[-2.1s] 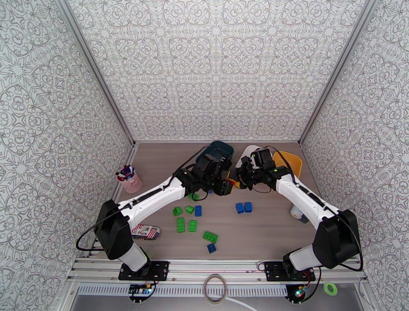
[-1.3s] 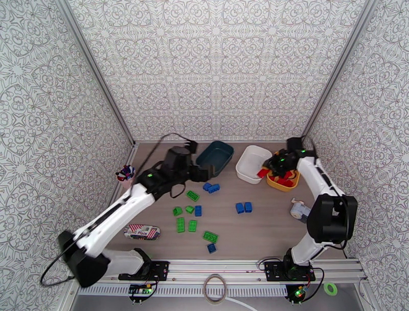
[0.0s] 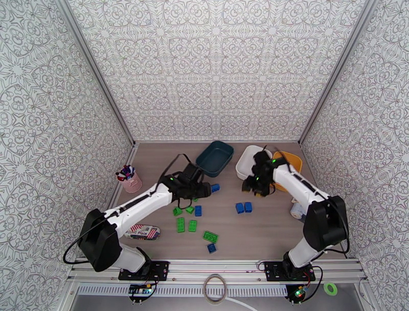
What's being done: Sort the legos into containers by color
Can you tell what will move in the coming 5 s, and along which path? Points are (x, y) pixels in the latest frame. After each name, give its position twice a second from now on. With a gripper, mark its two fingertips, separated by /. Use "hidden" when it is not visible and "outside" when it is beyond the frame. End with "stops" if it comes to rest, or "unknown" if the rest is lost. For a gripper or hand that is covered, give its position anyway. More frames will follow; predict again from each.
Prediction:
small blue lego brick: (248, 207) hidden hidden (248, 208) (251, 194) (256, 169) (255, 167) (254, 171) hidden hidden hidden
small blue lego brick: (240, 208) (240, 208) (239, 206) (238, 200) stops
left gripper: (196, 198)/(206, 191) (199, 207)/(211, 202) (202, 215)/(214, 210) (203, 211)/(215, 206) (211, 195)/(221, 189) (217, 174)/(228, 167) (216, 174)/(227, 168) (212, 183)/(223, 177) (208, 196)/(219, 190) (204, 203)/(216, 198) (204, 203)/(215, 198)
right gripper: (245, 191)/(258, 195) (244, 206)/(258, 209) (243, 215)/(256, 217) (243, 207)/(253, 208) (247, 192)/(255, 194) (252, 166)/(260, 170) (253, 163)/(263, 168) (249, 176)/(261, 181) (240, 196)/(254, 199) (236, 202)/(248, 203) (236, 201)/(245, 201)

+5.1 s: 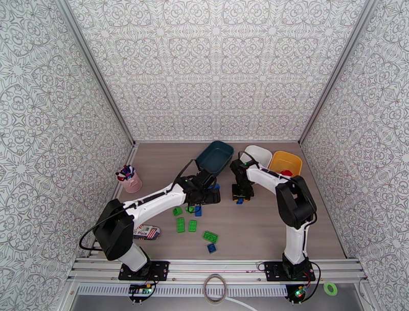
small blue lego brick: (240, 200) (247, 182) (250, 171) hidden hidden hidden (243, 172) (243, 172) (243, 172) hidden (243, 172)
small blue lego brick: (212, 248) (212, 248) (212, 248) (212, 248) hidden hidden hidden hidden hidden hidden (252, 166)
left gripper: (204, 203)/(215, 198) (215, 192)/(226, 186) (226, 182)/(236, 176) (215, 186)/(226, 180) (198, 200)/(209, 193) (184, 215)/(194, 207) (173, 228)/(182, 219) (173, 227)/(183, 218) (178, 222)/(187, 213) (199, 200)/(210, 192) (219, 174)/(231, 167)
right gripper: (236, 200)/(244, 200) (244, 180)/(252, 182) (251, 164)/(261, 169) (245, 172)/(258, 178) (232, 197)/(245, 201) (217, 227)/(229, 227) (206, 249)/(216, 247) (207, 244)/(216, 243) (213, 232)/(221, 232) (237, 191)/(245, 193) (250, 163)/(258, 168)

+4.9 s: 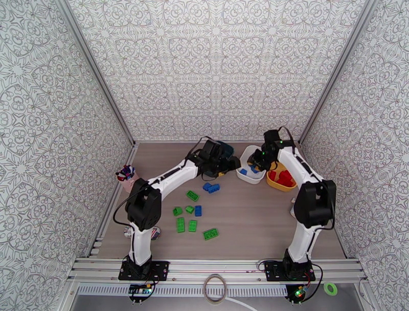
small blue lego brick: (253, 166) (247, 166) hidden hidden hidden (247, 166) (247, 166) hidden hidden (247, 166) (244, 164)
medium blue lego brick: (198, 211) (198, 211) (198, 211) (198, 211) (198, 211) (199, 211) (201, 210) (216, 194) (245, 170) (248, 165) (251, 174)
left gripper: (221, 175)/(233, 167) (212, 173)/(224, 166) (189, 192)/(201, 186) (173, 205)/(185, 197) (164, 212)/(176, 202) (157, 217)/(169, 206) (159, 217)/(173, 207) (180, 203)/(193, 194) (207, 179)/(220, 171) (210, 171)/(224, 164) (198, 179)/(211, 172)
right gripper: (250, 164)/(257, 168) (249, 157)/(260, 164) (225, 179)/(238, 183) (207, 196)/(220, 198) (199, 205)/(212, 205) (194, 211)/(206, 211) (197, 210)/(206, 209) (212, 192)/(221, 193) (242, 168)/(250, 172) (248, 154)/(259, 161) (242, 163)/(254, 169)

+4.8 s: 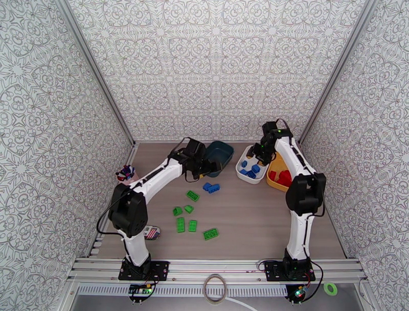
long blue lego brick: (214, 188) (214, 188) (214, 188) (214, 188) (214, 189) (215, 189) (216, 188) (233, 176) (259, 157) (252, 159) hidden
left gripper: (202, 177)/(216, 170) (191, 182)/(204, 176) (181, 195)/(195, 188) (173, 199)/(188, 190) (173, 200)/(188, 190) (173, 200)/(188, 189) (176, 196)/(191, 188) (195, 183)/(210, 175) (220, 167)/(235, 161) (208, 170)/(223, 164) (203, 179)/(216, 177)
right gripper: (249, 157)/(260, 164) (233, 172)/(246, 176) (212, 187)/(226, 186) (206, 189)/(220, 186) (208, 190)/(220, 186) (210, 190)/(219, 186) (211, 189)/(220, 186) (229, 173)/(238, 175) (256, 154)/(265, 158) (253, 148)/(268, 156) (243, 166)/(257, 171)

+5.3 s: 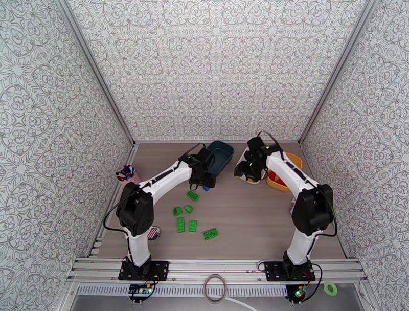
small blue lego brick: (207, 187) hidden hidden (206, 188) (214, 183) (227, 175) (240, 167) (248, 165) hidden hidden (250, 164)
left gripper: (200, 184)/(212, 185) (201, 188)/(212, 189) (201, 188)/(211, 189) (202, 188)/(210, 189) (210, 183)/(218, 184) (223, 176)/(230, 174) (236, 168)/(242, 164) (241, 167)/(250, 158) (227, 167)/(239, 159) (207, 173)/(221, 167) (188, 195)/(201, 190)
right gripper: (236, 177)/(250, 180) (237, 196)/(251, 202) (239, 196)/(253, 201) (240, 195)/(254, 200) (244, 190)/(258, 196) (251, 182)/(263, 189) (257, 174)/(269, 182) (260, 172)/(271, 182) (249, 179)/(261, 186) (234, 189)/(249, 194) (226, 203)/(242, 205)

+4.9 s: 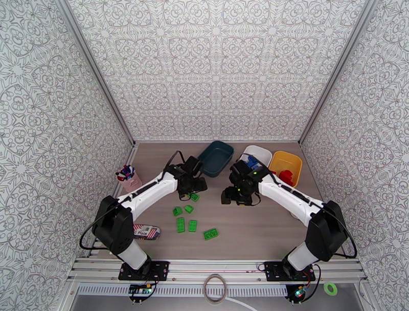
long green lego brick: (193, 196) (193, 196) (194, 196) (194, 195) (197, 192) (205, 174) (212, 162) (216, 164) stops
left gripper: (189, 195)/(202, 190) (185, 196)/(198, 191) (188, 196)/(198, 191) (190, 195)/(198, 192) (193, 192)/(199, 189) (199, 175)/(207, 169) (200, 167)/(211, 159) (195, 174)/(207, 167) (198, 192)/(209, 187) (202, 213)/(212, 209) (206, 234)/(215, 232)
right gripper: (226, 203)/(242, 205) (226, 203)/(242, 205) (225, 202)/(240, 203) (223, 200)/(238, 201) (219, 194)/(234, 197) (217, 181)/(232, 186) (222, 178)/(237, 184) (227, 188)/(242, 193) (232, 198)/(248, 204) (239, 209)/(254, 214) (245, 219)/(260, 225)

